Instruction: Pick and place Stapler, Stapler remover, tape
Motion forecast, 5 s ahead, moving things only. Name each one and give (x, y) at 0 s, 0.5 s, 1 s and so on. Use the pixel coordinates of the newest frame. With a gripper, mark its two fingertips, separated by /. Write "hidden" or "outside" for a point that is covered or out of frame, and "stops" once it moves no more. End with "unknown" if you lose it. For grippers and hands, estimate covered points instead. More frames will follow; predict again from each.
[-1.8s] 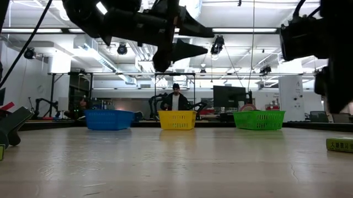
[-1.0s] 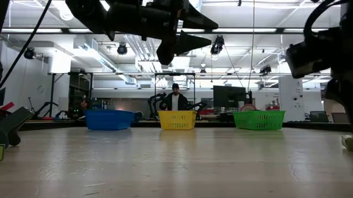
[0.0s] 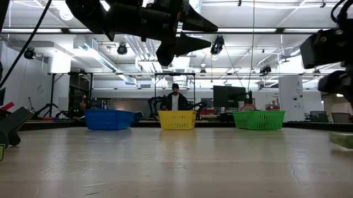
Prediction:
small green staple box: (344, 140) (270, 81) (241, 59) (232, 50) (231, 54) (230, 56) (199, 82) (146, 83) (124, 93) (120, 104) hidden
robot's left gripper: (210, 43)/(217, 29) (210, 43)/(217, 29) (212, 53)/(219, 38) (220, 53)/(228, 38) (222, 54)/(229, 42) (224, 52)/(225, 49) (200, 78)/(203, 77) (138, 73)/(140, 73) (122, 87)/(124, 88) (117, 99)/(122, 101) (122, 92)/(130, 91)
robot's right gripper: outside (279, 90)/(276, 88) (245, 65)/(245, 63) (234, 56)/(235, 54) (235, 58)/(235, 56) (232, 57)/(233, 54) (246, 59)/(245, 55) (250, 70)/(250, 63) (250, 72)/(251, 65) stops

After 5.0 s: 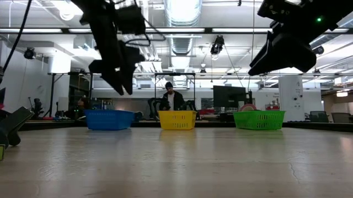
small green staple box: (1, 152) (1, 152) (1, 152) (2, 153) (3, 155) (9, 155) (36, 151) (66, 145) (66, 145) (74, 137) (87, 124)
robot's left gripper: (122, 92)/(130, 91) (131, 76)/(132, 72) (98, 57)/(86, 39) (43, 57)/(0, 21) outside outside (91, 115)/(80, 118) (115, 95)/(113, 94) (85, 103)/(66, 98) (80, 139)/(57, 147) (99, 136)/(93, 141)
robot's right gripper: (250, 73)/(251, 66) (251, 74)/(252, 68) (249, 73)/(251, 67) (246, 75)/(249, 69) (243, 75)/(246, 69) (243, 74)/(246, 68) (243, 75)/(246, 70) (244, 79)/(246, 74) (247, 84)/(250, 79) (245, 83)/(248, 78) (244, 82)/(248, 78)

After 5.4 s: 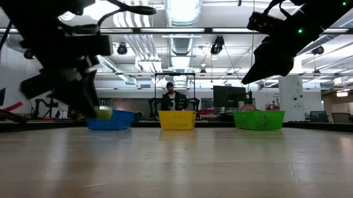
small green staple box: (98, 113) (106, 104) (114, 95) (119, 90) hidden hidden hidden hidden hidden hidden hidden
robot's left gripper: (101, 106)/(97, 112) (109, 72)/(114, 75) (113, 83)/(118, 85) (116, 91)/(122, 92) (115, 98)/(120, 100) (111, 109)/(116, 111) (109, 110)/(117, 114) (104, 97)/(114, 97) (77, 90)/(79, 81) outside outside

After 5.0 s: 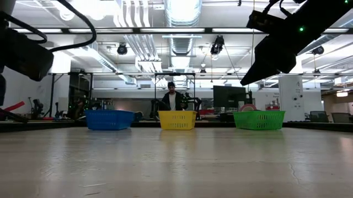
dark grey stapler: hidden hidden hidden (101, 119) (133, 103) (164, 84) hidden hidden hidden hidden hidden
robot's left gripper: outside outside outside (63, 132)/(61, 131) (140, 109)/(141, 108) (164, 84)/(165, 83) (172, 100)/(173, 99) (176, 108)/(180, 108) (164, 93)/(170, 90) (120, 46)/(122, 27) (1, 70)/outside

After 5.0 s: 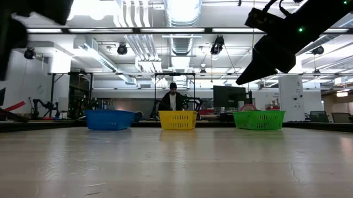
small green staple box: hidden hidden hidden hidden hidden hidden (110, 96) (111, 103) hidden hidden hidden
robot's left gripper: (1, 70)/outside outside outside outside outside (62, 122)/(60, 123) (108, 94)/(111, 95) (109, 102)/(115, 103) (110, 105)/(118, 106) (137, 74)/(137, 74) (127, 57)/(127, 57)
robot's right gripper: (239, 83)/(241, 80) (238, 82)/(240, 79) (237, 82)/(240, 79) (236, 81)/(239, 78) (236, 81)/(239, 78) (233, 78)/(236, 76) (234, 80)/(237, 77) (235, 81)/(238, 79) (236, 83)/(238, 80) (239, 65)/(239, 65) (271, 54)/(271, 54)

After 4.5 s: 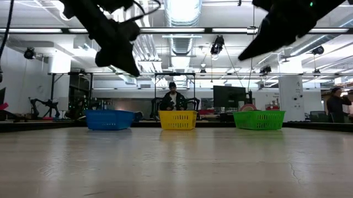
robot's left gripper: (137, 74)/(137, 74) (127, 57)/(127, 57) (114, 56)/(114, 55) (105, 45)/(104, 45) (100, 47)/(99, 46) (95, 40)/(94, 40) (85, 66)/(84, 65) stops
robot's right gripper: (239, 65)/(239, 65) (271, 54)/(271, 54) (283, 42)/(283, 42) (291, 41)/(290, 42) (296, 38)/(296, 38) (296, 45)/(295, 45) stops

